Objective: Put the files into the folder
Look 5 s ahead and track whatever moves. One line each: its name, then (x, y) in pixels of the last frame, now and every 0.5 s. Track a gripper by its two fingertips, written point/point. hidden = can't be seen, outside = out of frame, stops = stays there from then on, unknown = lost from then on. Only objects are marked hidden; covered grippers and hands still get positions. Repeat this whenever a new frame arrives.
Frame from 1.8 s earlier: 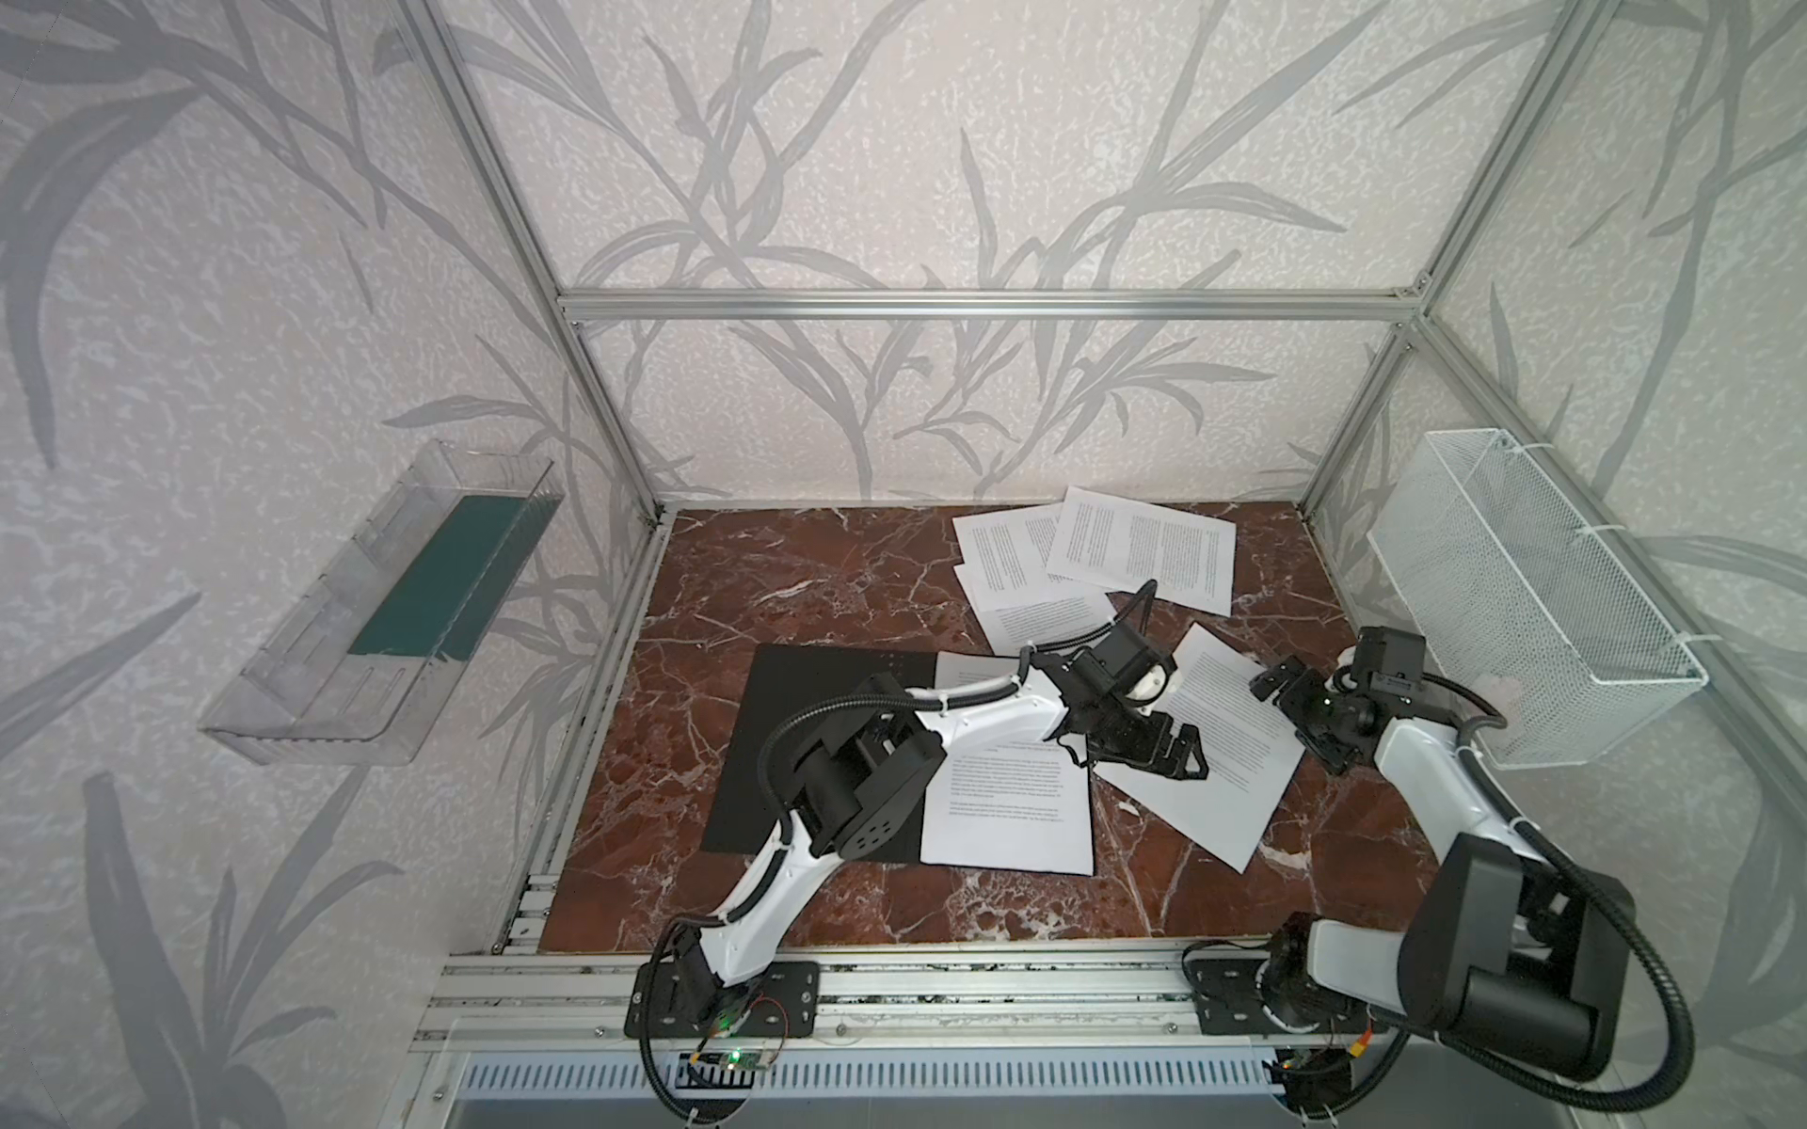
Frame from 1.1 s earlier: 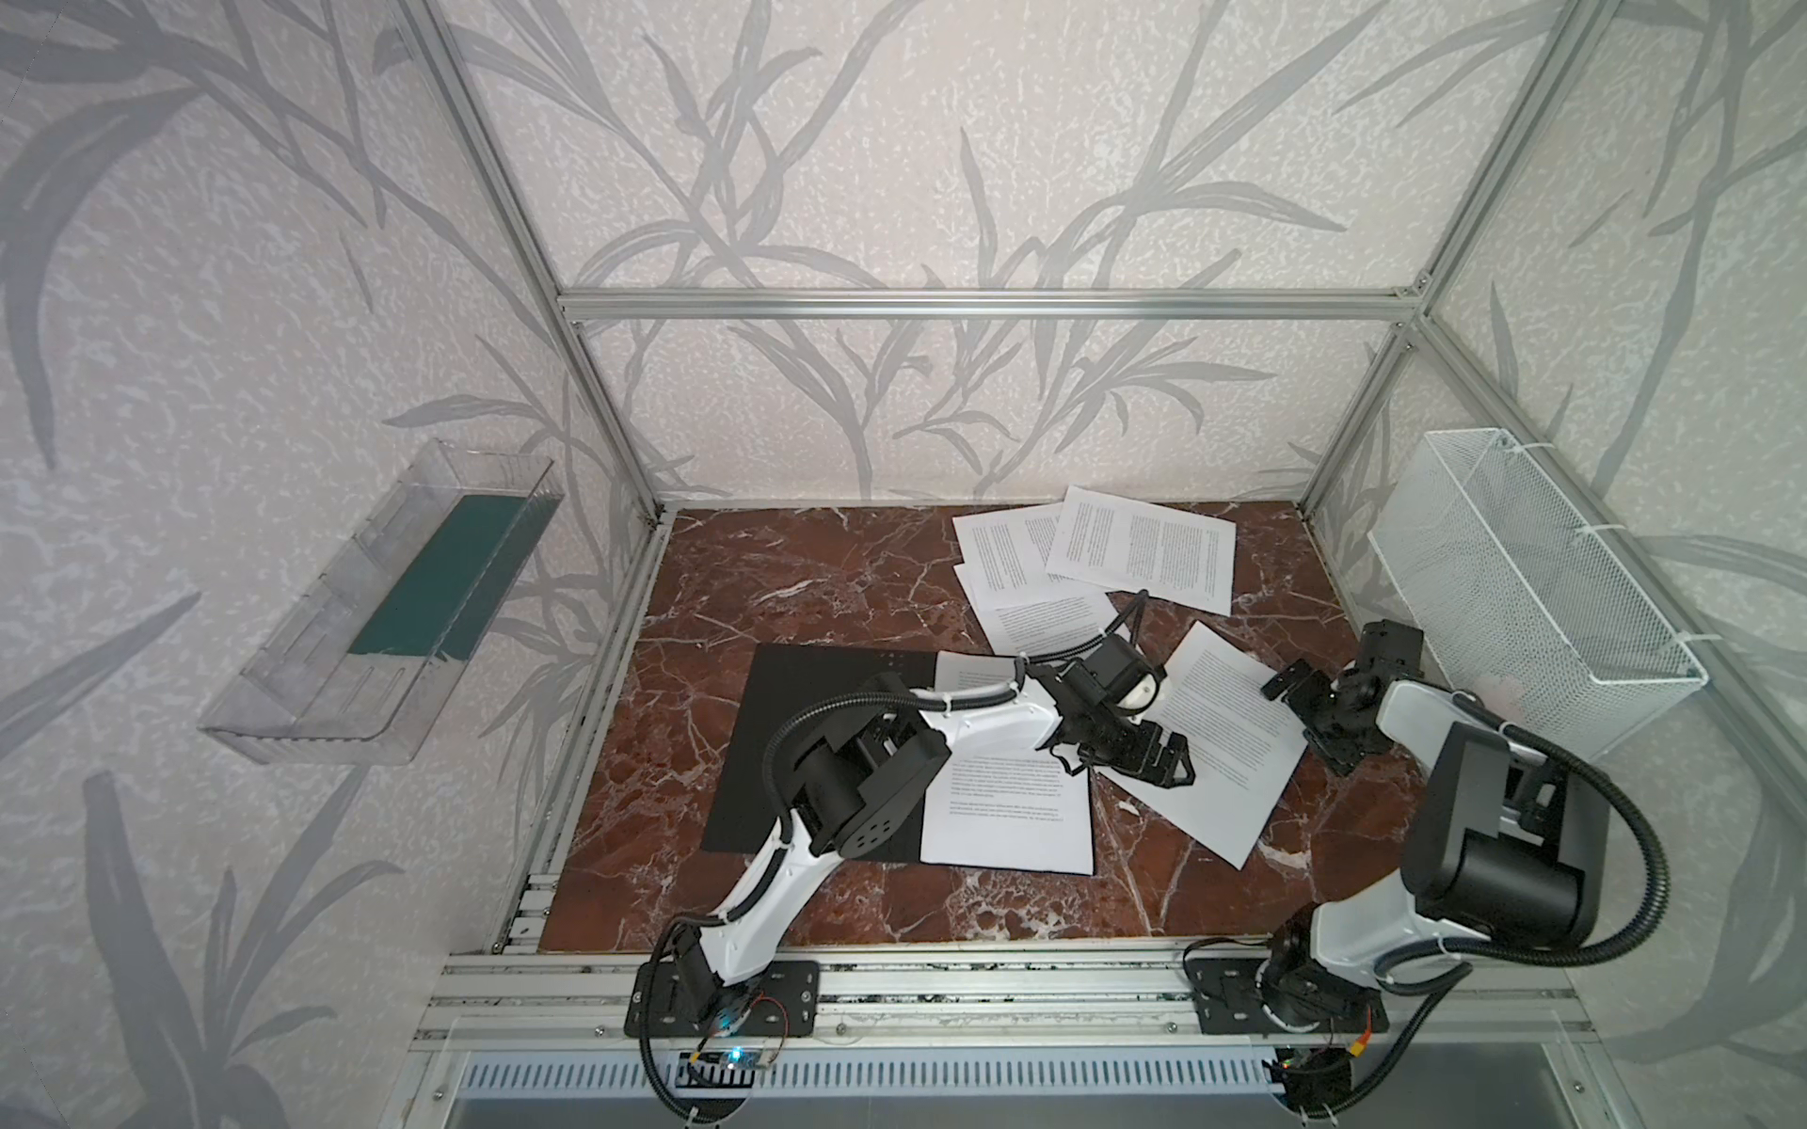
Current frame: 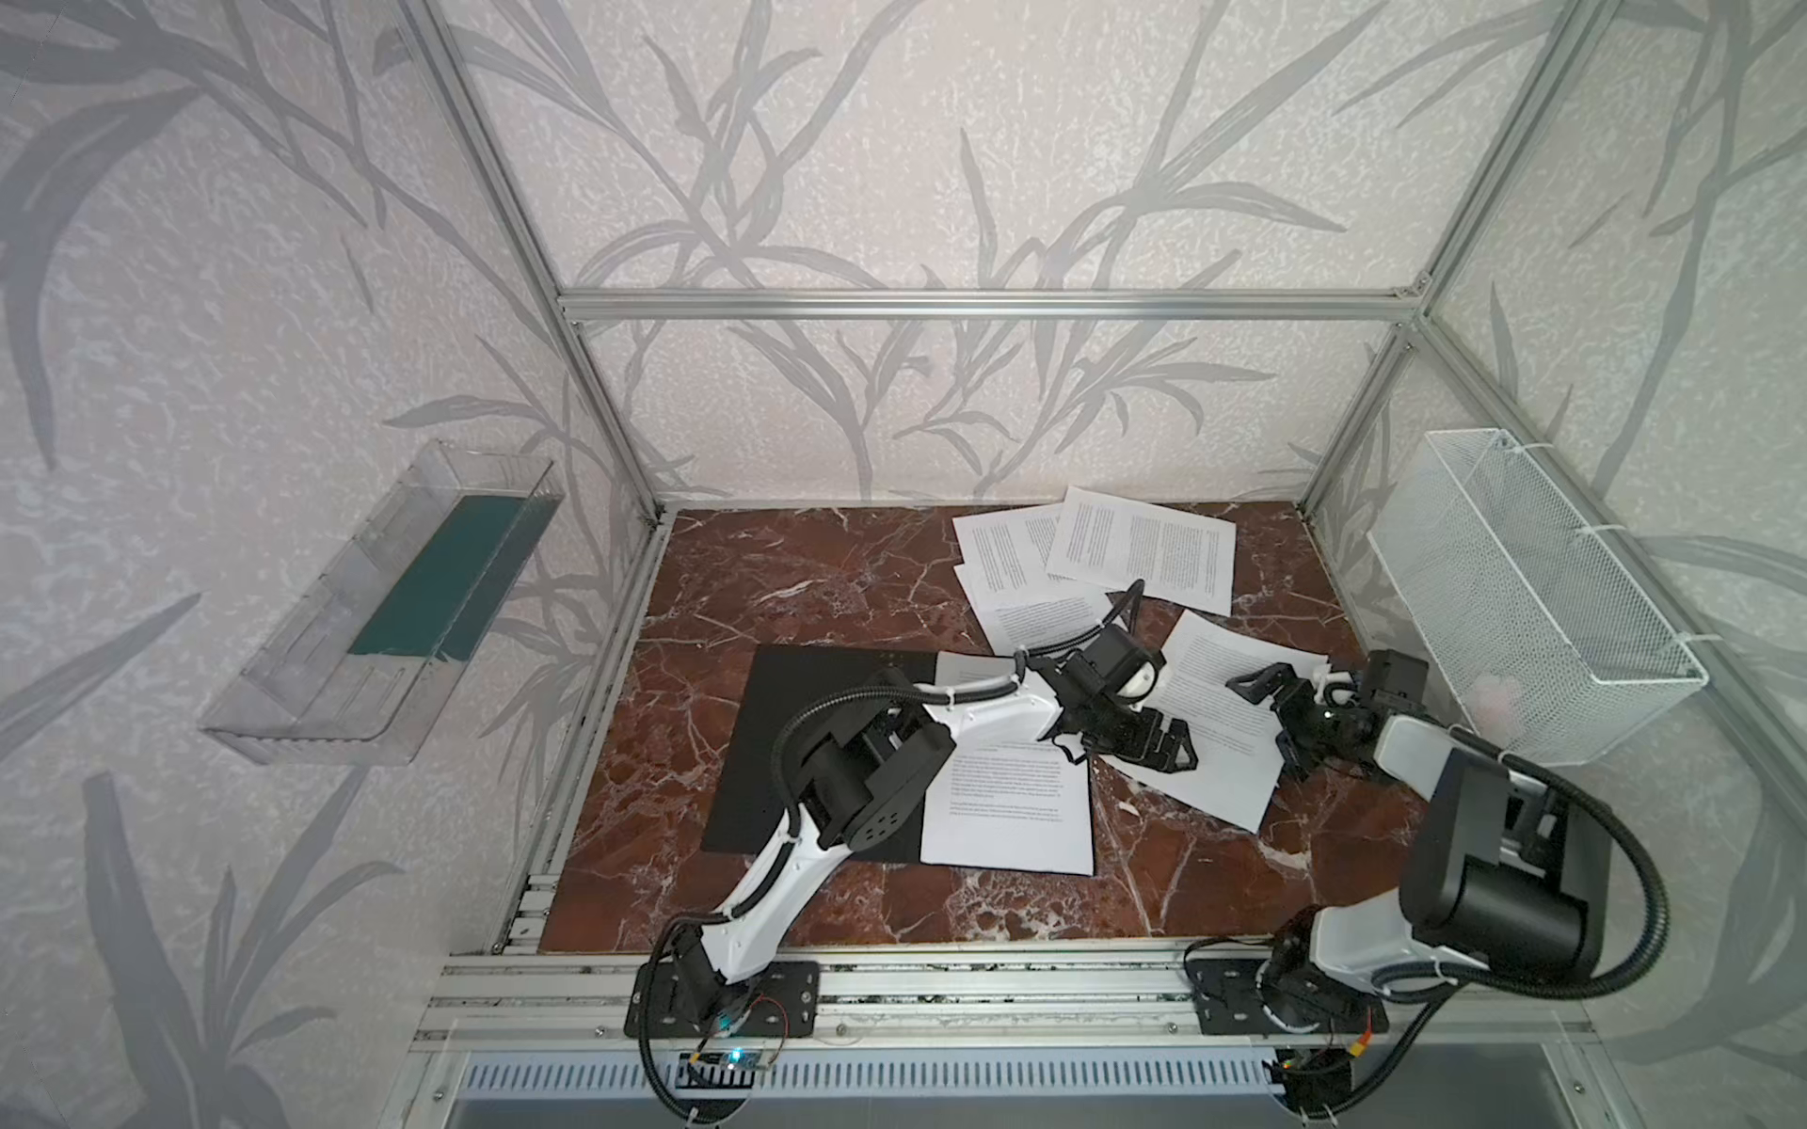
printed white paper sheet: (1217, 717) (1217, 712) (1217, 706) (1228, 703) (1126, 685) (1023, 667) (1004, 692) (1007, 729) (1007, 752) stops
robot's left gripper: (1136, 749)/(1194, 763) (1138, 748)/(1196, 762) (1145, 743)/(1204, 757) (1155, 643)/(1223, 664) (932, 672)/(1009, 703) (800, 694)/(884, 722) (801, 699)/(885, 729) (816, 717)/(896, 751) stops
robot's right gripper: (1230, 683)/(1257, 738) (1239, 688)/(1259, 729) (1256, 723)/(1258, 726) (1268, 699)/(1270, 702) (1155, 626)/(1158, 627) (1034, 644)/(1036, 644) (1060, 726)/(1063, 727) (1058, 744)/(1060, 745) (1052, 747)/(1054, 747) stops

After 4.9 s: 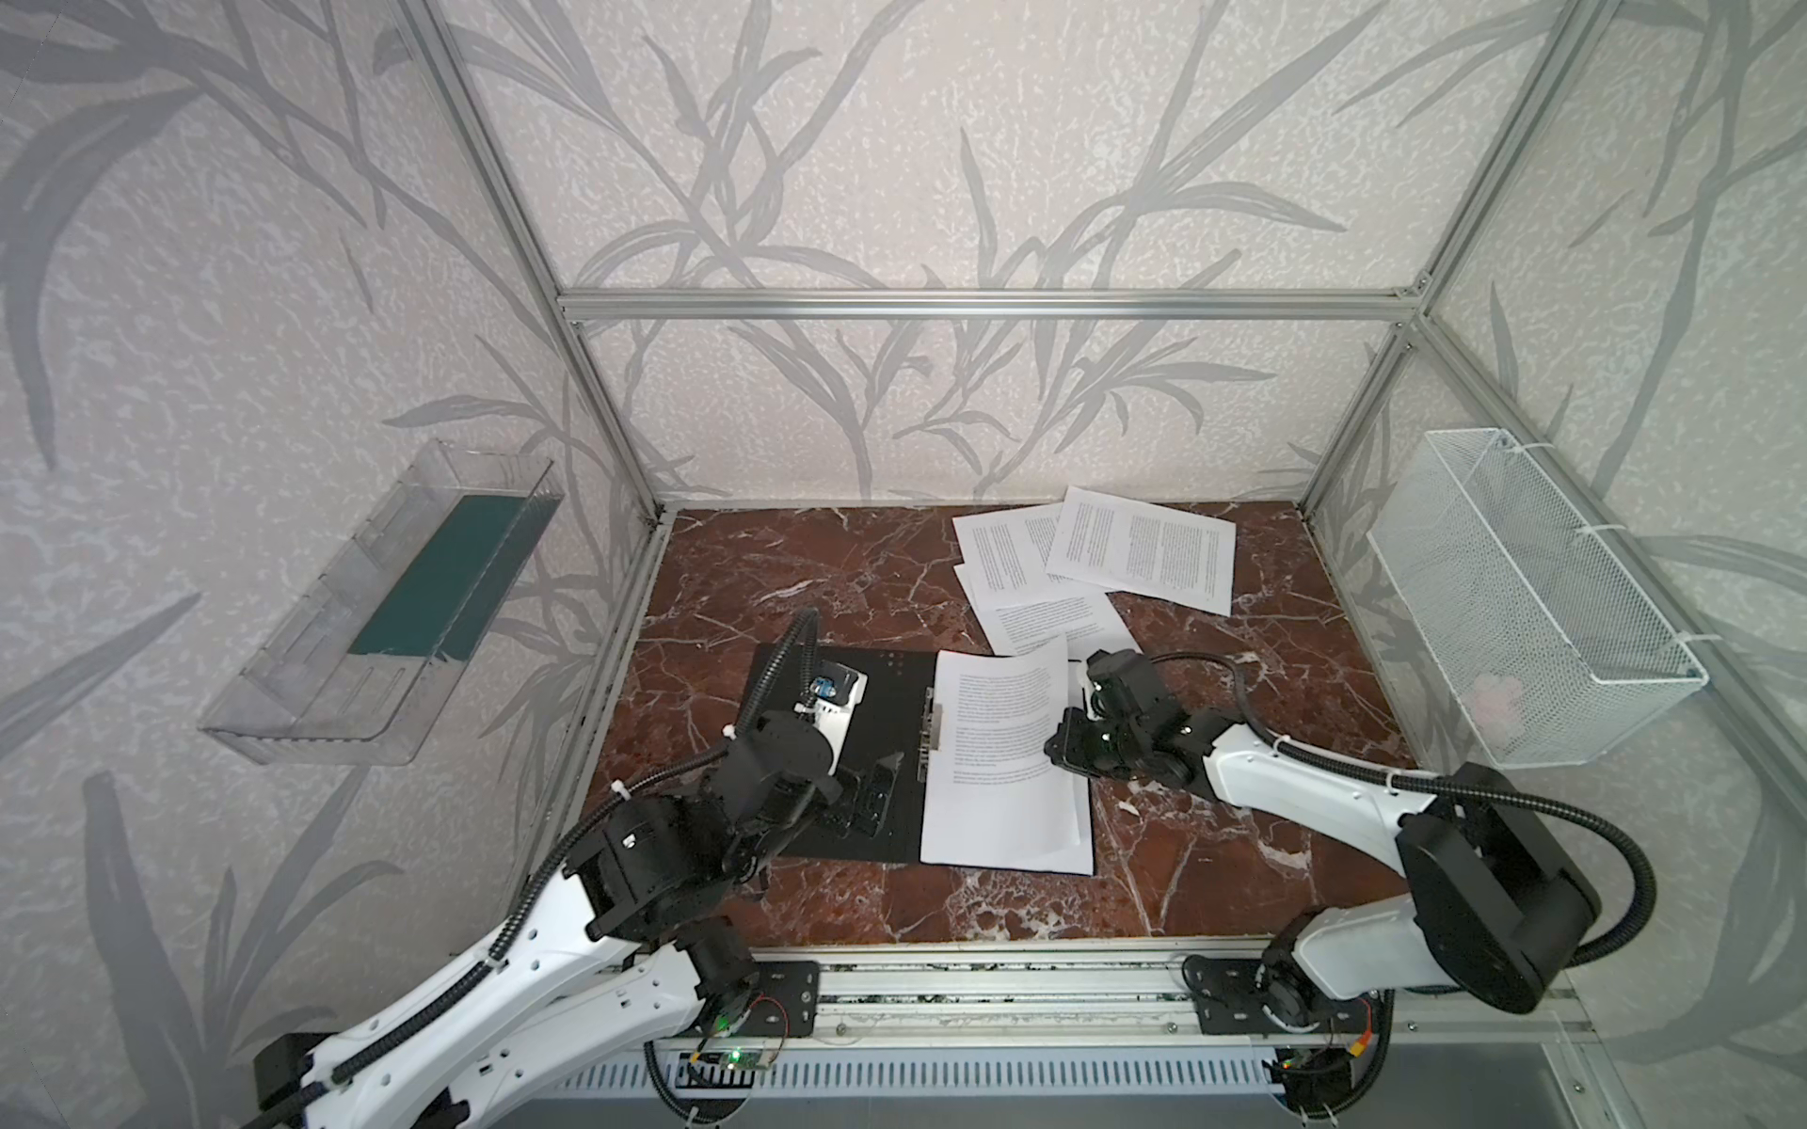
printed white paper sheet: (1050, 627) (1050, 627) (1050, 627) (1050, 627) (1050, 627) (1050, 626) (1041, 622) (1026, 617) stops
robot's right gripper: (1045, 748)/(1047, 749) (1042, 750)/(1045, 751) (1035, 748)/(1051, 754) (1035, 745)/(1087, 760) (1120, 683)/(1177, 714) (1108, 668)/(1152, 706) (1099, 631)/(1130, 672) (1098, 627)/(1120, 663) (1096, 628)/(1111, 652) (1099, 634)/(1108, 646) (1111, 644)/(1113, 646)

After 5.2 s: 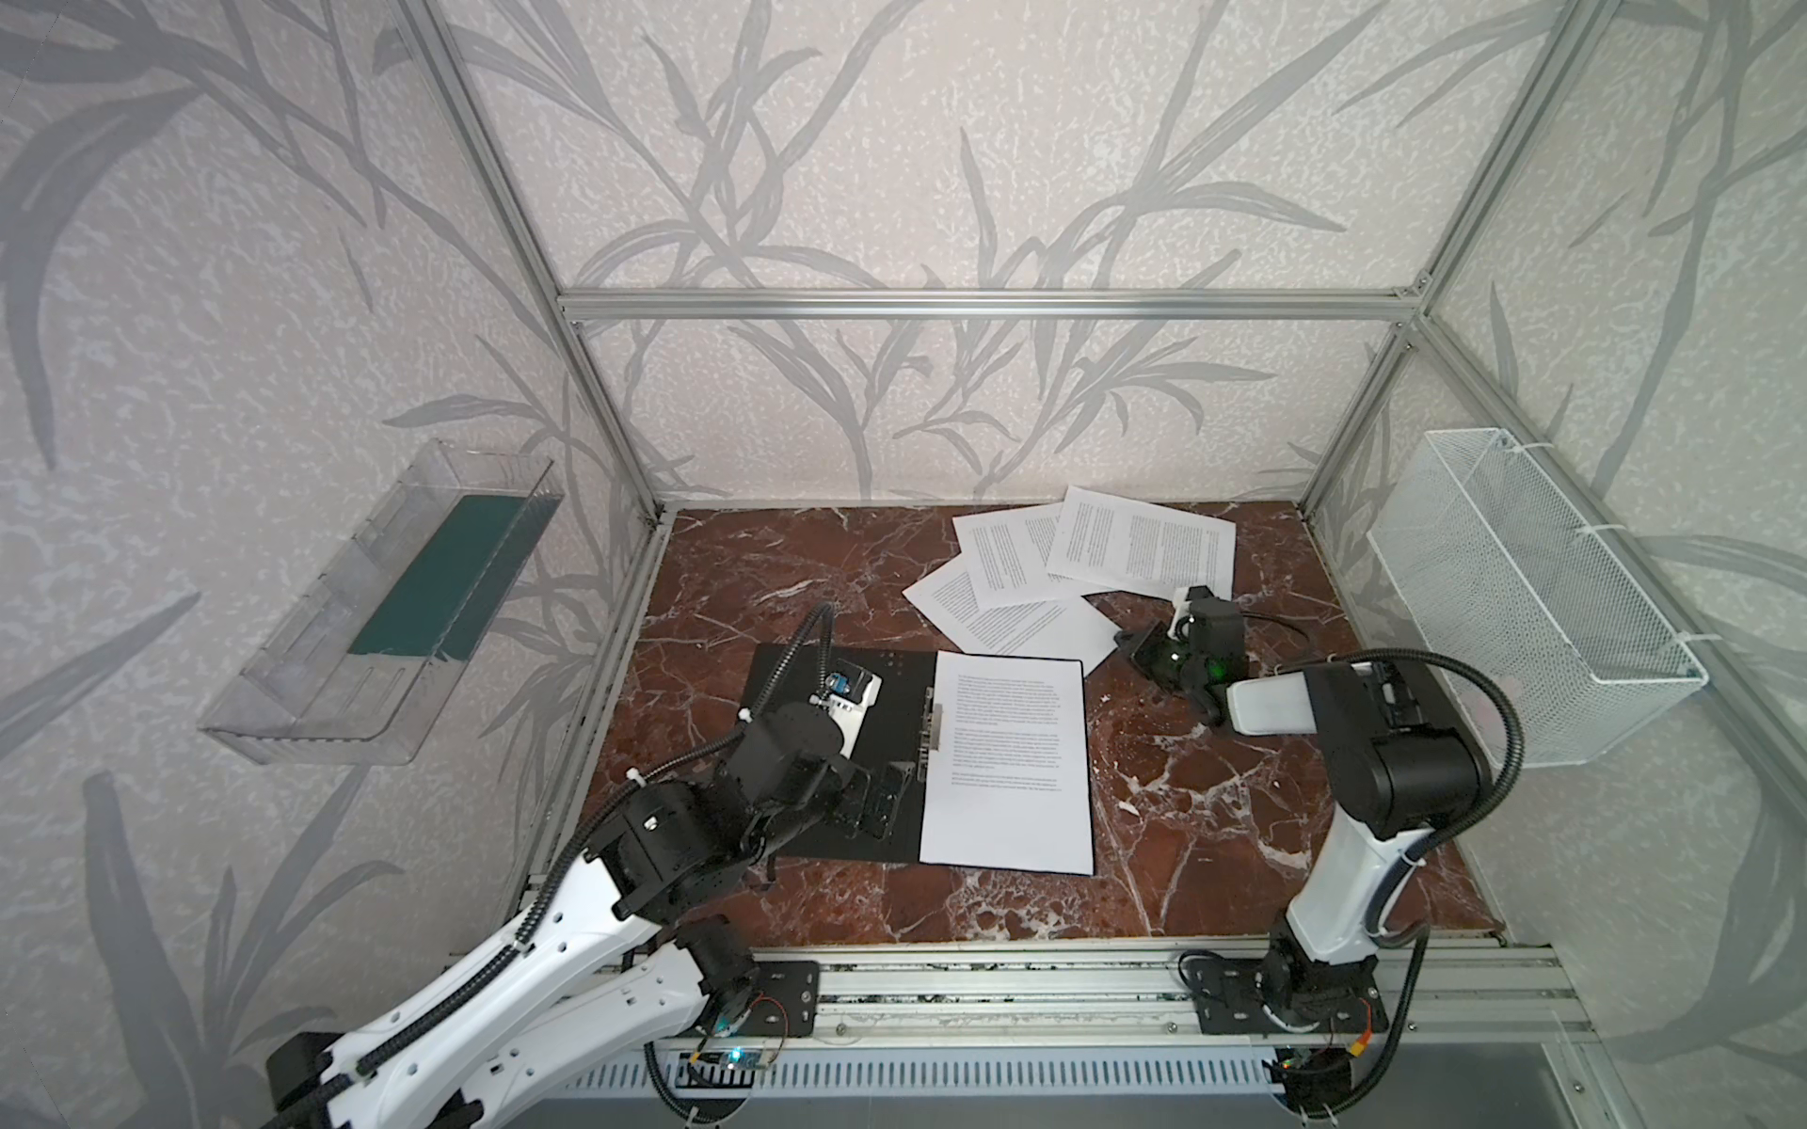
printed white paper sheet: (1014, 612) (1014, 612) (1014, 612) (1002, 612) (991, 610) (984, 610) (979, 611) (977, 612) (985, 597) (1013, 583) (1072, 618)
robot's right gripper: (1118, 634)/(1119, 636) (1139, 598)/(1155, 612) (1104, 631)/(1132, 658) (1085, 613)/(1108, 642) (1073, 609)/(1090, 635) (1069, 612)/(1087, 636) (1060, 620)/(1074, 632) (1062, 629)/(1064, 631) (1069, 606)/(1071, 606) (1076, 584)/(1079, 584) (1135, 594)/(1137, 595)

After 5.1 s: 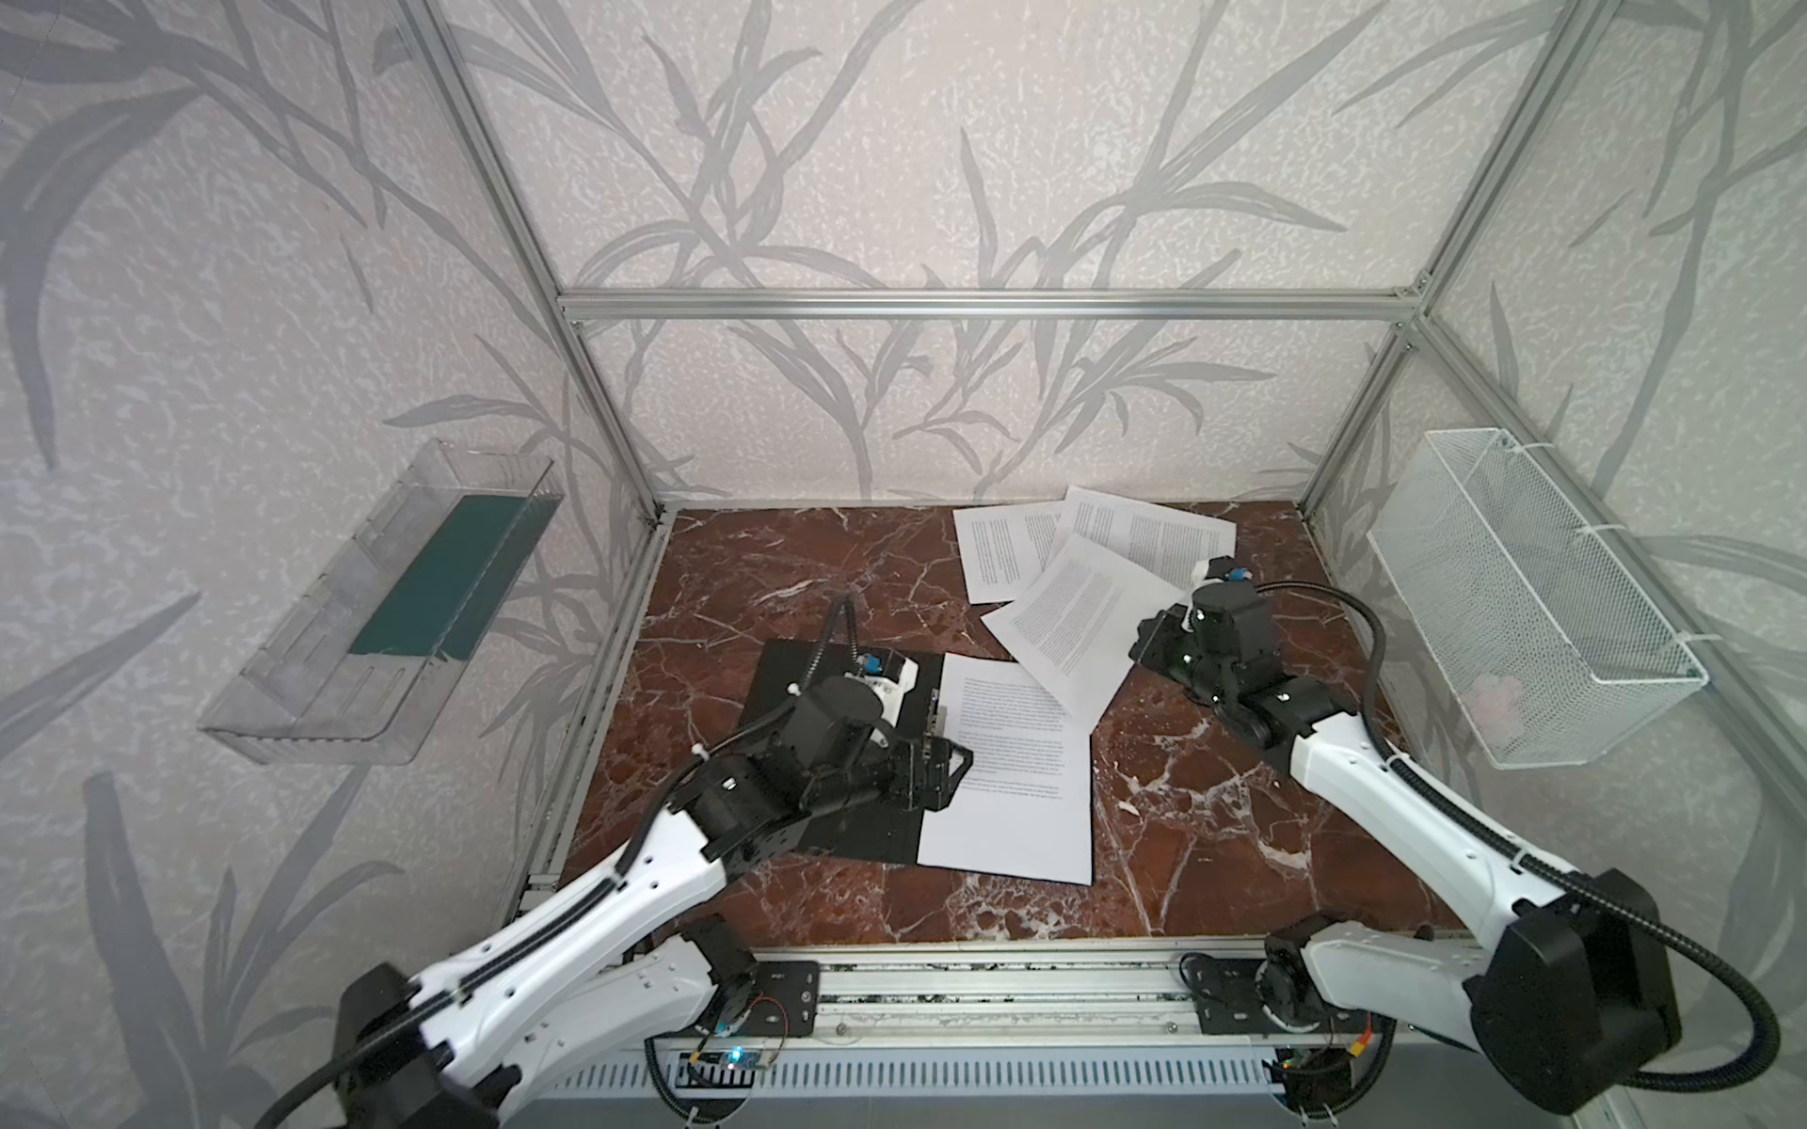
printed white paper sheet: (1084, 627) (1126, 680) (1138, 692) (1138, 694) (1138, 694) (1112, 672) (974, 680) (918, 732) (908, 743) stops
robot's left gripper: (904, 745)/(971, 758) (1018, 761)/(1071, 744) (1070, 761)/(1108, 730) (1093, 757)/(1114, 725) (1106, 746)/(1113, 734) (1099, 710)/(1100, 709) (928, 744)/(929, 743) (864, 802)/(865, 801) stops
robot's right gripper: (1142, 623)/(1145, 624) (1191, 686)/(1193, 689) (1205, 697)/(1206, 699) (1205, 702)/(1206, 704) (1205, 706)/(1206, 709) (1180, 690)/(1235, 726) (1141, 691)/(1203, 706) (1010, 710)/(1068, 701) (939, 718)/(988, 707) (923, 722)/(956, 717) (927, 718)/(938, 716)

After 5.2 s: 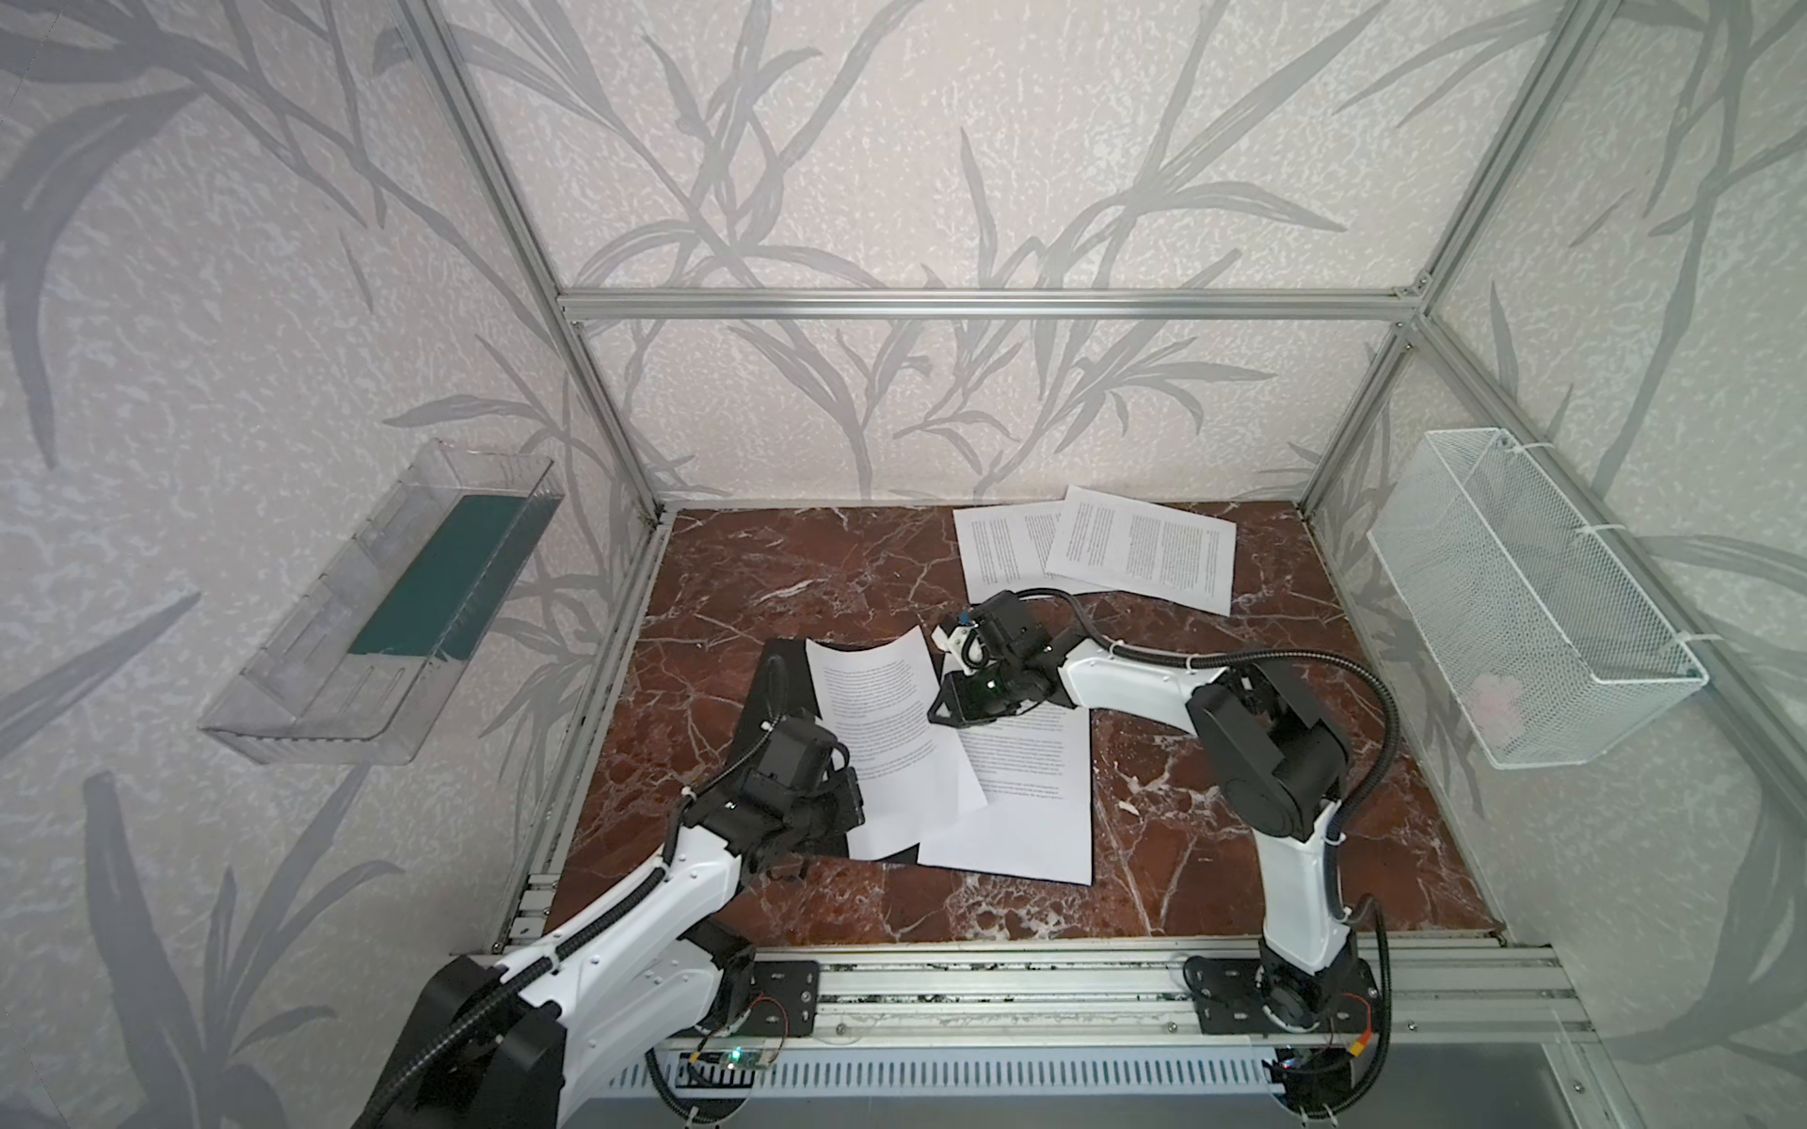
printed white paper sheet: (895, 742) (916, 725) (978, 714) (1028, 728) (1023, 740) (1017, 750) (1011, 755) stops
robot's left gripper: (853, 800)/(855, 800) (843, 797)/(870, 787) (833, 755)/(891, 735) (801, 733)/(869, 731) (801, 745)/(871, 749) stops
robot's right gripper: (927, 718)/(936, 717) (938, 714)/(940, 714) (1037, 686)/(1039, 687) (1082, 719)/(1084, 720) (1069, 731)/(1071, 732) (1062, 743)/(1064, 744) (1058, 747)/(1061, 748) stops

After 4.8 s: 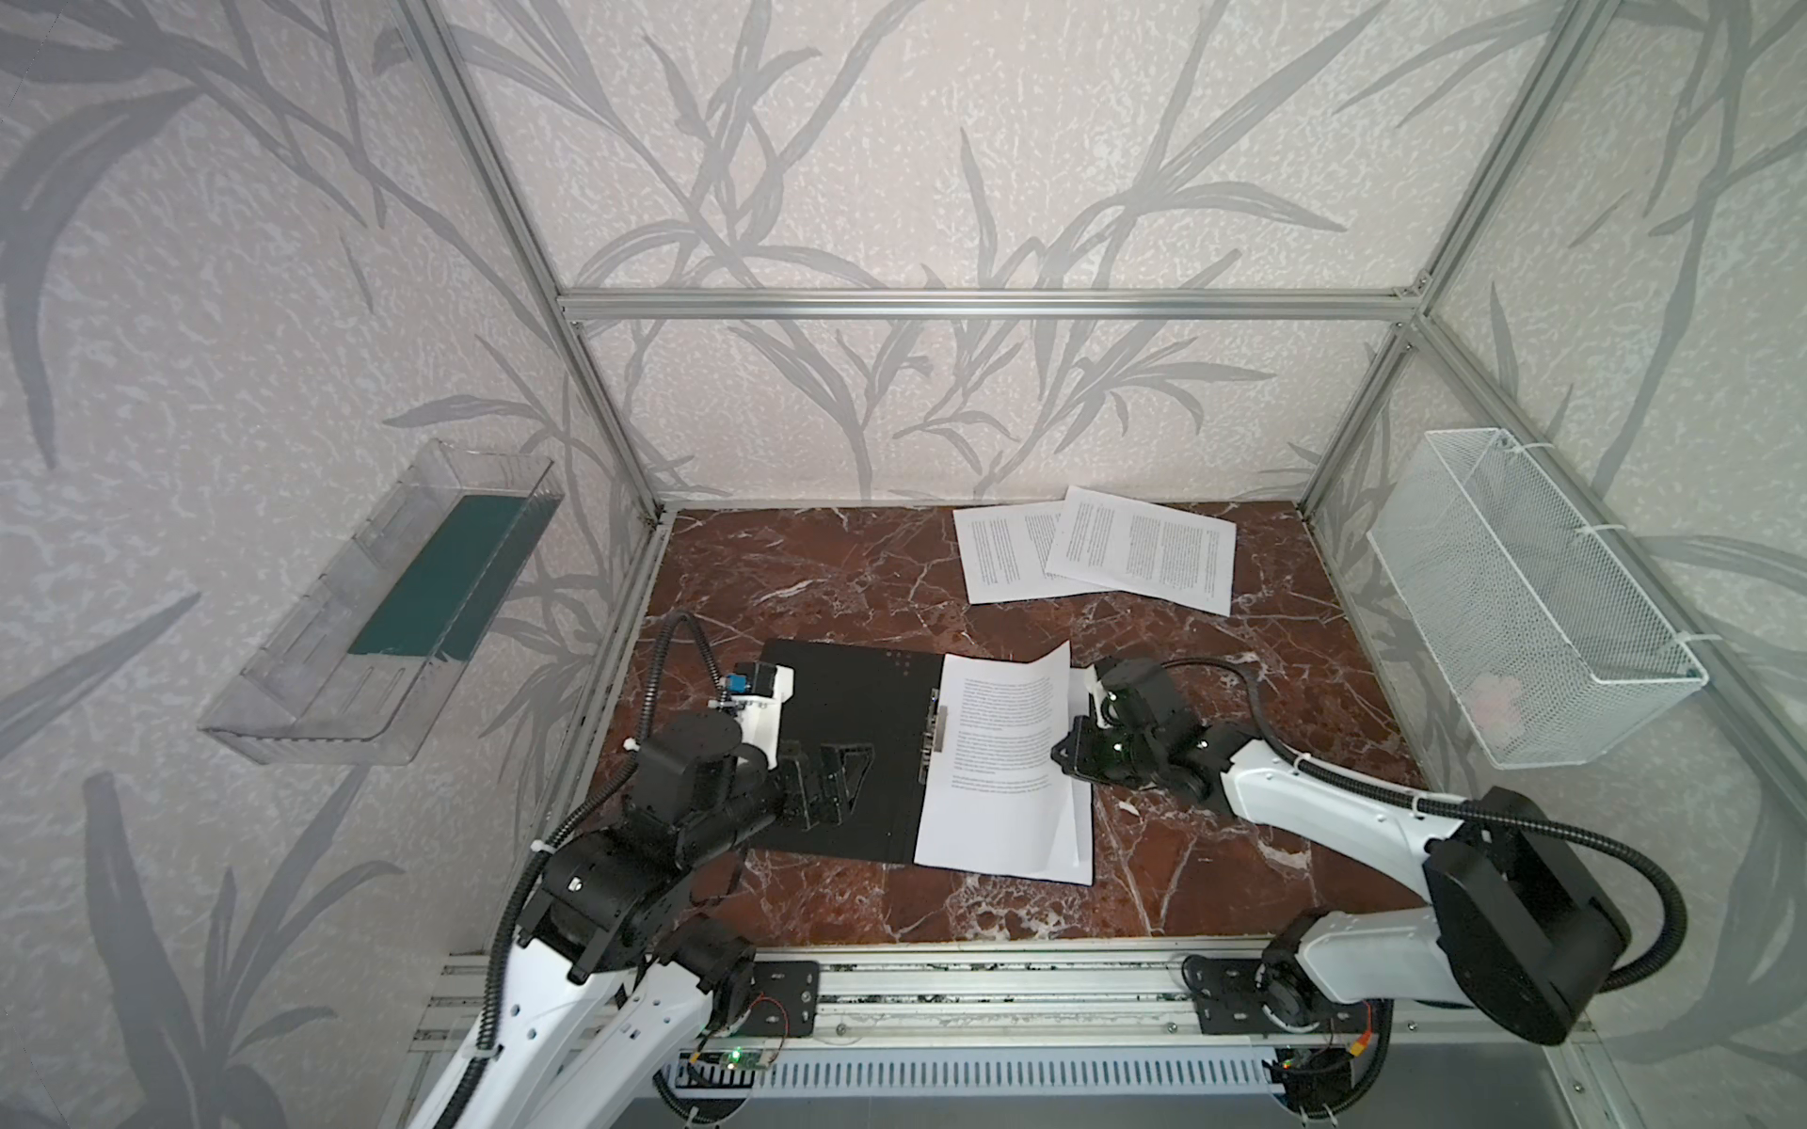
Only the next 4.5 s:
printed white paper sheet: (1143, 550) (1143, 550) (1143, 550) (1143, 550) (1143, 550) (1143, 550) (1162, 569) (1181, 588) (1192, 601) (1199, 611)
robot's right gripper: (1051, 753)/(1055, 754) (1051, 754)/(1066, 758) (1054, 757)/(1073, 763) (1055, 730)/(1104, 744) (1113, 590)/(1168, 621) (1111, 527)/(1160, 556) (1113, 541)/(1162, 571) (1134, 566)/(1183, 598) (1164, 609)/(1221, 639) (1074, 601)/(1128, 618)

